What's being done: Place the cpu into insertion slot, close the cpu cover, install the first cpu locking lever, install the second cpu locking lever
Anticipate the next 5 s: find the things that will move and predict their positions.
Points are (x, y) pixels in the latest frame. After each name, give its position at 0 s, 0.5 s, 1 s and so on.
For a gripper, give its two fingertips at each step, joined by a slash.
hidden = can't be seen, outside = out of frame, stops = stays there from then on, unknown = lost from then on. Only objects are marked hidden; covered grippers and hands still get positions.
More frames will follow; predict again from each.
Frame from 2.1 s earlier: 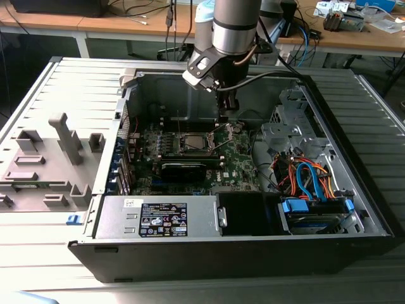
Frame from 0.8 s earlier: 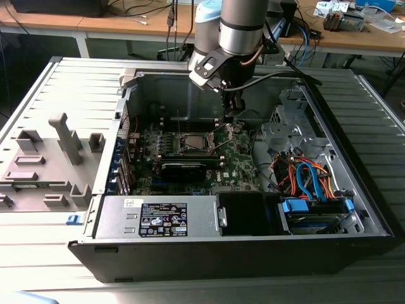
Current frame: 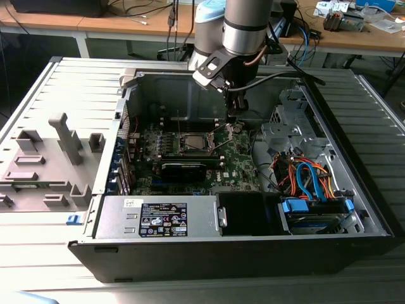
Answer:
gripper: (230, 122)/(230, 122) (231, 122)/(231, 122) (234, 122)/(234, 122) (236, 122)/(236, 122) (238, 123)/(238, 122) (239, 127)/(239, 127) (239, 128)/(239, 128) (239, 129)/(239, 129) (238, 130)/(238, 130) stops

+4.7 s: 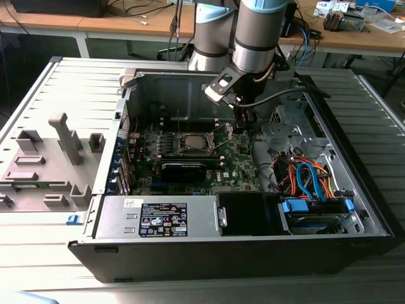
gripper: (238, 132)/(238, 132) (237, 132)/(237, 132) (235, 132)/(235, 132) (234, 132)/(234, 132) (233, 132)/(233, 132) (231, 133)/(231, 132) (229, 133)/(229, 132) (227, 133)/(227, 132) (226, 133)/(225, 132) stops

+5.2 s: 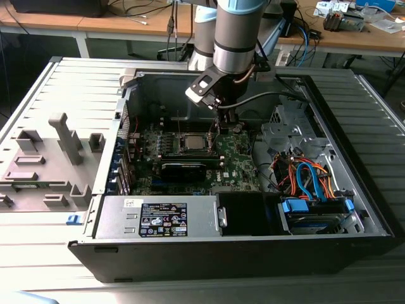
metal CPU socket cover: (214, 133) (213, 133) (212, 132) (211, 132) (205, 135) (196, 141) stops
gripper: (223, 133)/(223, 133) (221, 133)/(221, 133) (219, 133)/(219, 133) (218, 133)/(218, 133) (216, 133)/(216, 133) (213, 133)/(213, 133) (210, 133)/(210, 133) (209, 134)/(209, 133) (207, 134)/(207, 134) stops

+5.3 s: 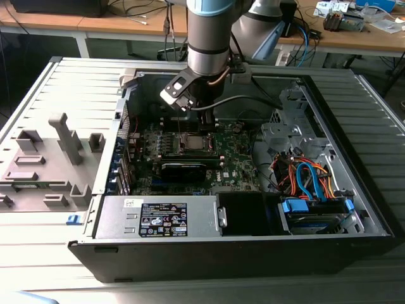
gripper: (203, 134)/(203, 134) (202, 134)/(202, 134) (201, 135)/(201, 134) (199, 135)/(199, 135) (198, 135)/(198, 135) (196, 136)/(196, 136) (194, 138)/(194, 138) (191, 139)/(191, 139) stops

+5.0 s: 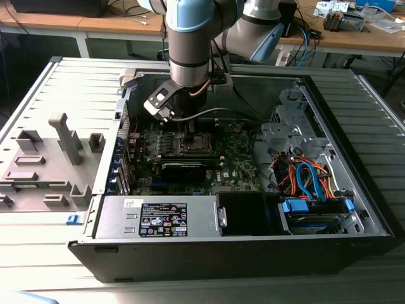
gripper: (190, 142)/(189, 141) (191, 141)/(191, 141) (191, 138)/(191, 137) (193, 134)/(193, 134) (193, 131)/(193, 131) stops

